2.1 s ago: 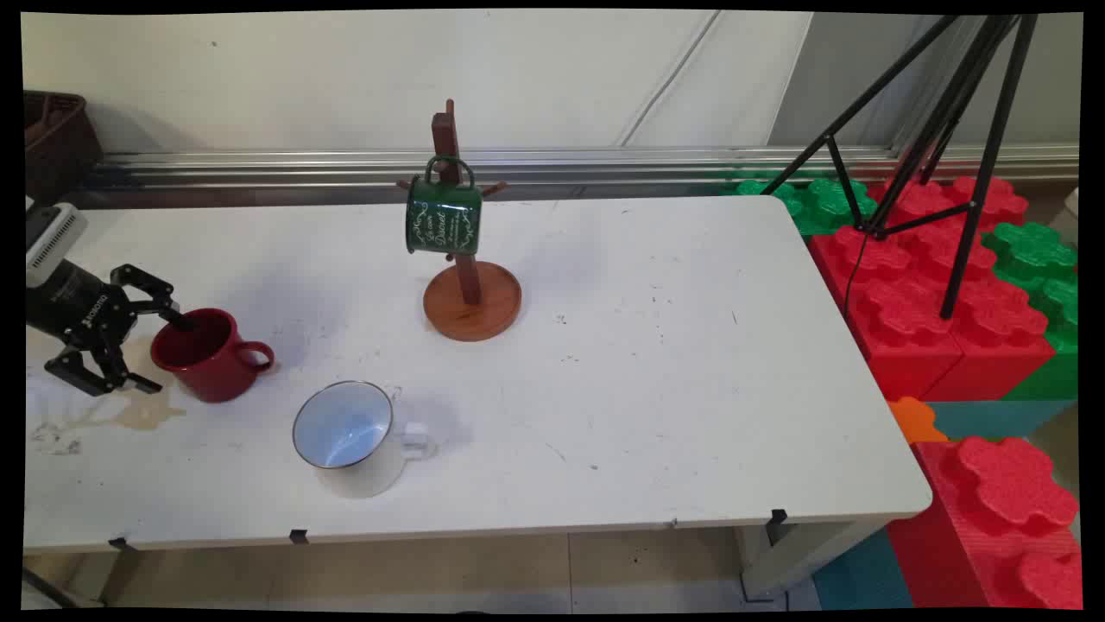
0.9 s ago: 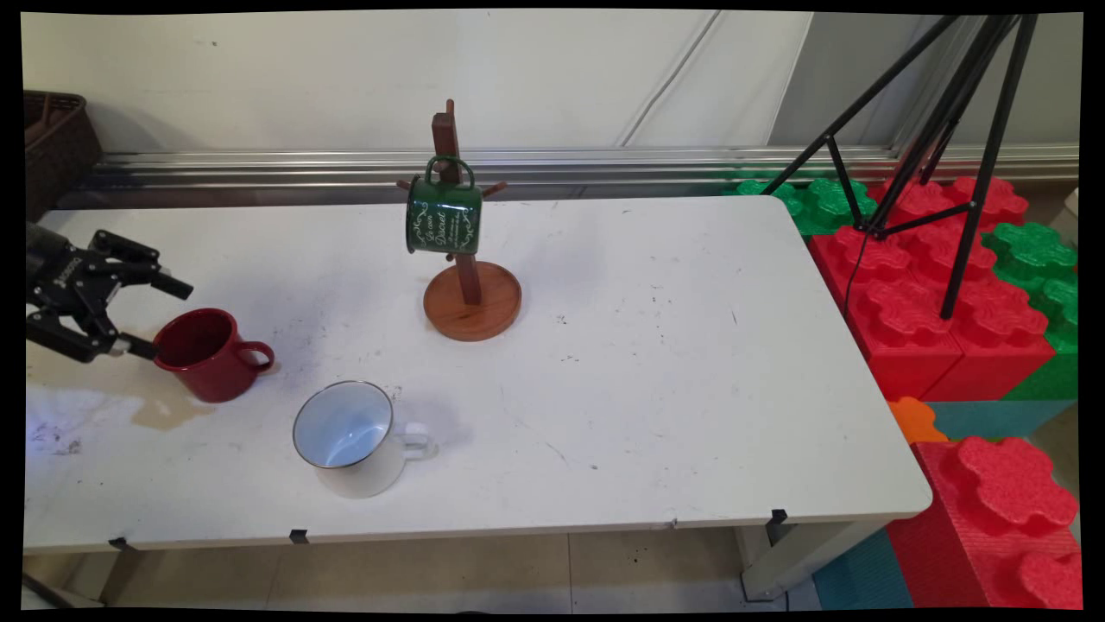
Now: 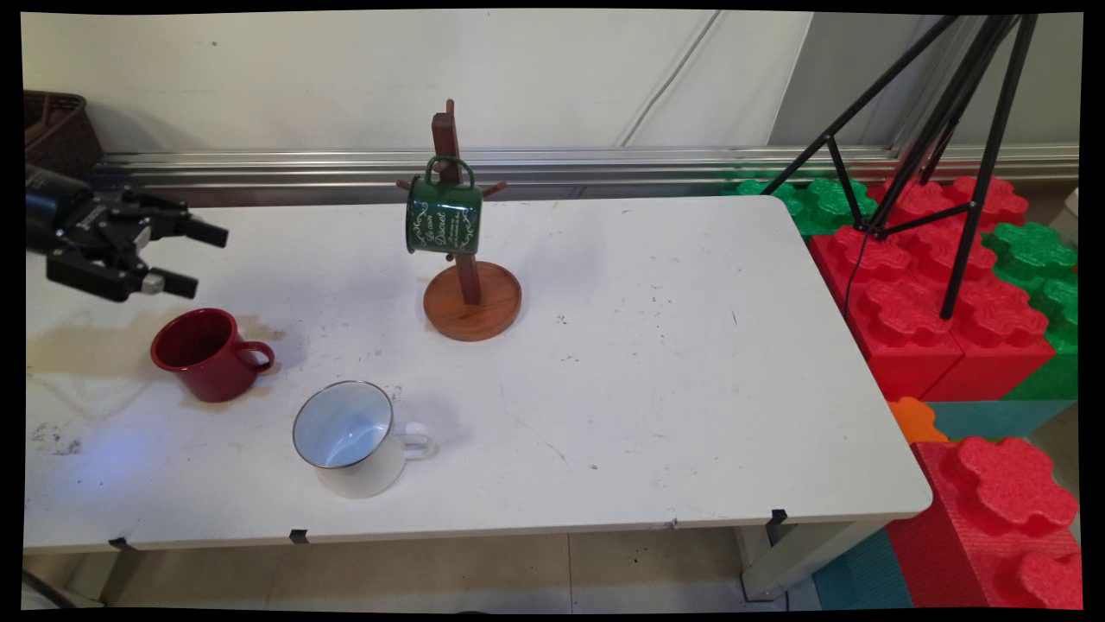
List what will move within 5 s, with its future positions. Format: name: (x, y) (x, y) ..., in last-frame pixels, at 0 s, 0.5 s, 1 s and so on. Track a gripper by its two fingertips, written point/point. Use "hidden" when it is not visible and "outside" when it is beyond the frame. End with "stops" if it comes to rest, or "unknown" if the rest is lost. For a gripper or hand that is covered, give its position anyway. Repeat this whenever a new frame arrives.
black robot gripper: (226, 238)/(195, 289) (265, 214)/(237, 256) (309, 204)/(287, 244) (358, 210)/(340, 252) (396, 214)/(383, 256) (427, 218)/(419, 261) (440, 223)/(432, 260) (447, 238)/(445, 245) (445, 237)/(444, 244) (441, 230)/(439, 237) (425, 235)/(422, 242)

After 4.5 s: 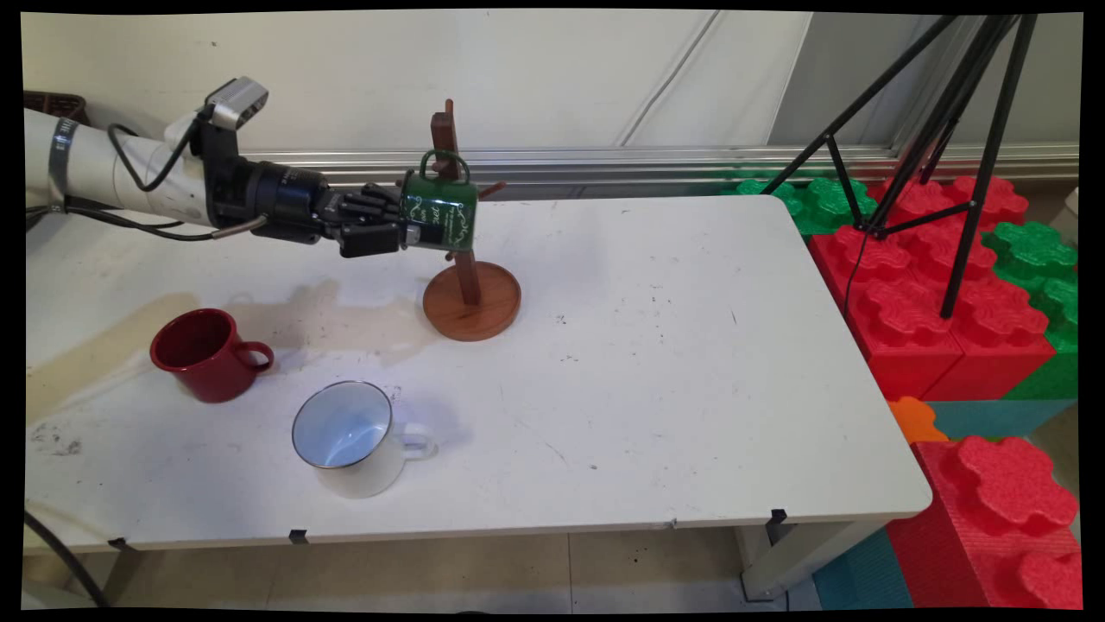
green patterned mug: (439, 209) (424, 212) (409, 216) (390, 220) (352, 232) (319, 234) (300, 231) (286, 233) (271, 245) (258, 256) (250, 262)
black robot gripper: (442, 230)/(440, 237) (426, 234)/(423, 242) (410, 239)/(407, 247) (389, 244)/(385, 253) (349, 257)/(346, 265) (316, 260)/(313, 268) (295, 256)/(292, 264) (281, 258)/(277, 265) (266, 268)/(262, 275) (252, 276)/(247, 284) (243, 281)/(238, 289)

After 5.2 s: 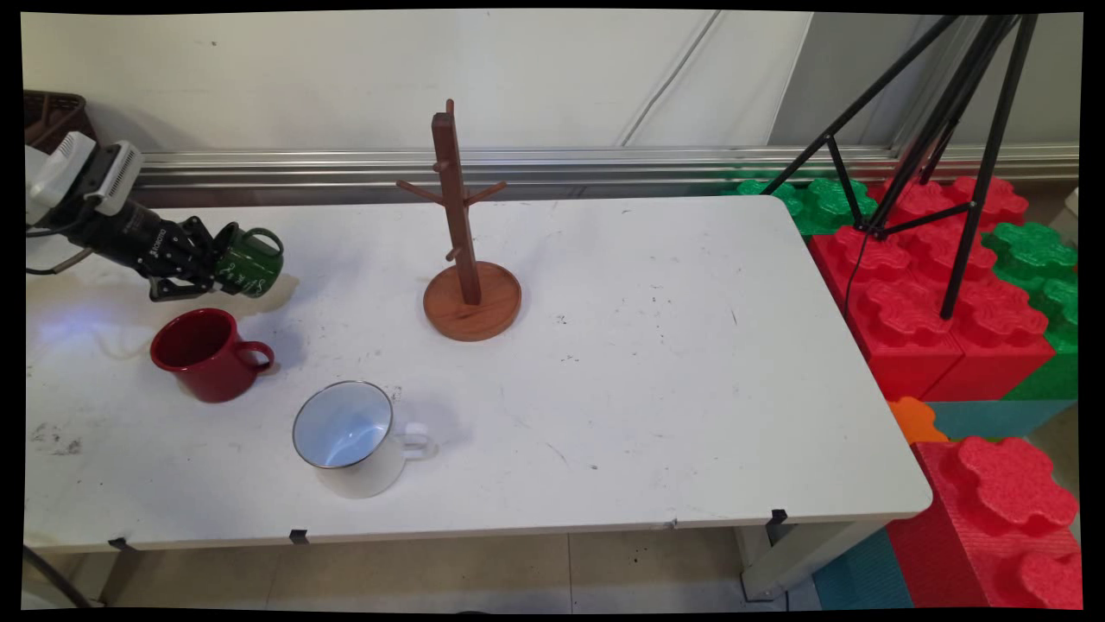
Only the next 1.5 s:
black robot gripper: (242, 282)/(237, 289) (238, 283)/(233, 290) (234, 285)/(229, 293) (227, 278)/(210, 310)

